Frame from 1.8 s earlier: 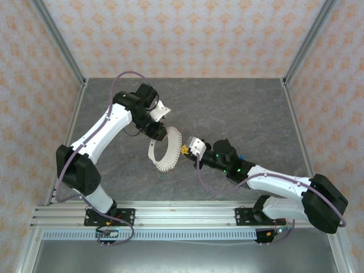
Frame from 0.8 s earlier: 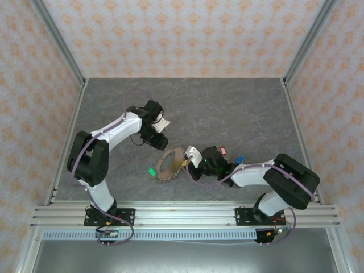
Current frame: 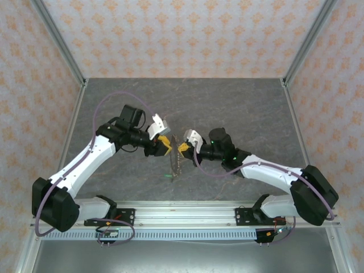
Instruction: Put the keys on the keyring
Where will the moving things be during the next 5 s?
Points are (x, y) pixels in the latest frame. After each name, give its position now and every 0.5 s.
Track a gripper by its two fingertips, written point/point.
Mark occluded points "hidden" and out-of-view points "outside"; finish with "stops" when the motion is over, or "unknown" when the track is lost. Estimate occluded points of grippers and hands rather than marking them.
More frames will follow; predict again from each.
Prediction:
metal keyring plate: (175, 157) (181, 164) stops
key with green tag: (169, 176) (185, 179) (187, 179) (187, 178) (188, 182) stops
robot's left gripper: (169, 144)/(171, 149) (173, 155)/(174, 161) (173, 151)/(176, 158) (177, 153)/(179, 159) (178, 155)/(179, 158) (181, 157)/(181, 157) (181, 157)/(181, 157) (180, 156)/(181, 160) (180, 156)/(180, 160) (180, 156)/(181, 160) (180, 157)/(180, 157)
robot's right gripper: (179, 149)/(179, 149) (183, 158)/(183, 158) (180, 158)/(180, 158) (179, 157)/(179, 157) (180, 158)/(180, 158) (182, 159)/(182, 158) stops

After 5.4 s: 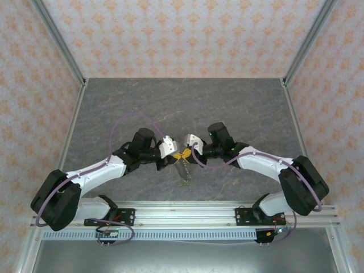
key with red tag: hidden hidden hidden (224, 152) (224, 151) (221, 142) (205, 148) stops
robot's right gripper: (183, 157)/(183, 156) (195, 145)/(197, 143) (228, 146)/(233, 148) (224, 153)/(228, 154) (226, 154)/(227, 154) (222, 146)/(222, 146) (207, 150)/(207, 150) (207, 153)/(207, 153) (207, 154)/(207, 154) stops

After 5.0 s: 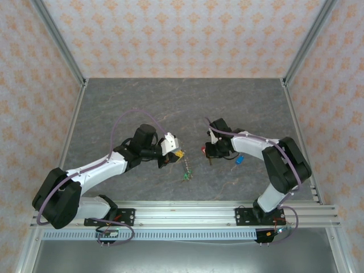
key with red tag: (206, 150) (206, 150) (206, 149) (208, 147) (205, 148) (197, 153) (191, 156) (186, 158) stops
robot's right gripper: (208, 155)/(210, 155) (208, 154)/(210, 154) (208, 153)/(210, 153) (209, 152)/(209, 152) (207, 141)/(207, 141) (196, 152)/(196, 152) (188, 153)/(188, 153) (186, 150)/(186, 150) (187, 151)/(187, 151) (189, 150)/(189, 150) (192, 151)/(193, 150)

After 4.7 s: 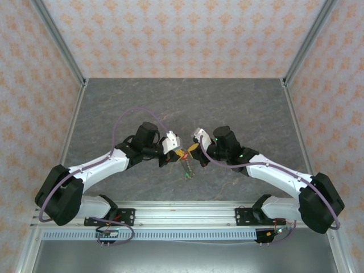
key with red tag: (185, 156) (187, 158) (188, 158) (189, 156) (189, 162) stops
robot's right gripper: (190, 150)/(190, 150) (196, 150)/(198, 148) (185, 158)/(187, 155) (195, 156)/(195, 155) (191, 154)/(194, 150) (189, 156)/(191, 152) (190, 156)/(192, 151) (189, 155)/(191, 149) (190, 159)/(191, 154) (188, 156)/(189, 152) (188, 157)/(189, 153)

